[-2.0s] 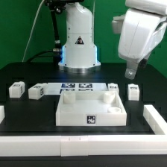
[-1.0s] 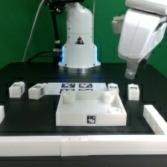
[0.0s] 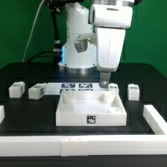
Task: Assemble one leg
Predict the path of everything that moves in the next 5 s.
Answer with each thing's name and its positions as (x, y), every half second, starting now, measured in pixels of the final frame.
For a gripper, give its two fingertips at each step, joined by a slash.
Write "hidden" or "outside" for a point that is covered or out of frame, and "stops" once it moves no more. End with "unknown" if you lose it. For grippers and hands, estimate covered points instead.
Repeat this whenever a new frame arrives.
white square tabletop: (91, 109) (91, 109) (91, 109) (91, 109) (91, 109) (91, 109) (87, 107) (88, 108) (97, 115) (109, 121) (115, 122)
gripper: (104, 86)/(103, 78) (105, 87)/(103, 81) (104, 90)/(102, 84) (103, 90)/(101, 84) (98, 98)/(97, 91) (97, 100)/(97, 95) (97, 98)/(97, 97) (97, 98)/(97, 97) (104, 104)/(104, 103) (112, 109)/(112, 108) (116, 110)/(115, 109)

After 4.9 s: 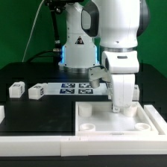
gripper: (116, 110)/(115, 109) (117, 113)/(114, 106) (117, 115)/(113, 104) (115, 94)/(116, 86) (112, 93)/(120, 86) (111, 88)/(131, 85) (119, 86)/(142, 86) (117, 85)/(140, 85) (121, 83)/(143, 83) (123, 86)/(145, 86) (124, 90)/(146, 89)

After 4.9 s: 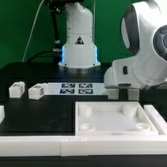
white table leg with tags: (134, 92) (134, 92) (134, 90) (134, 89) (135, 79) (136, 75) (138, 71) (141, 70) (139, 71) (140, 84) (139, 85)
gripper: (125, 88)/(146, 88) (122, 91)/(144, 91) (128, 91)/(138, 91) (128, 91)/(138, 91) (129, 72)/(139, 72) (132, 74)/(142, 74) (132, 68)/(143, 68) (135, 66)/(146, 65) (132, 69)/(144, 68) (132, 79)/(144, 78) (131, 80)/(143, 79)

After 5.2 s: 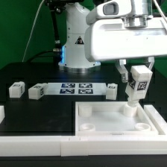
white table leg with tags: (138, 85) (146, 88) (150, 103) (148, 107) (147, 112) (146, 114) (146, 114) (146, 114) (146, 114) stops
gripper: (130, 80)/(142, 79) (138, 85)/(152, 83) (141, 98)/(154, 96) (138, 105)/(151, 103) (137, 109)/(150, 107) (130, 109)/(158, 107) (131, 98)/(161, 95) (133, 101)/(162, 97) (130, 101)/(159, 96) (132, 102)/(161, 97) (140, 101)/(153, 98)

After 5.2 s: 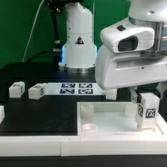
white table leg with tags: (147, 114) (146, 114) (144, 114) (144, 114) (145, 114) (145, 114) (146, 114) (147, 115) (149, 115) stops
gripper: (139, 101)/(153, 98) (138, 100)/(153, 102) (141, 100)/(155, 104) (133, 100)/(166, 104) (137, 107)/(164, 101) (138, 109)/(160, 100) (144, 106)/(154, 103) (141, 105)/(156, 104) (143, 104)/(158, 107) (146, 103)/(157, 108) (138, 102)/(166, 111)

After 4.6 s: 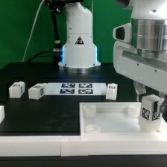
gripper: (146, 103)/(157, 109) (137, 102)/outside (136, 107)/outside (136, 110)/(163, 105) (143, 109)/(157, 107) (143, 107)/(157, 110) (145, 106)/(155, 112) (139, 104)/(165, 113) (136, 107)/outside (136, 110)/outside (141, 109)/(162, 107)

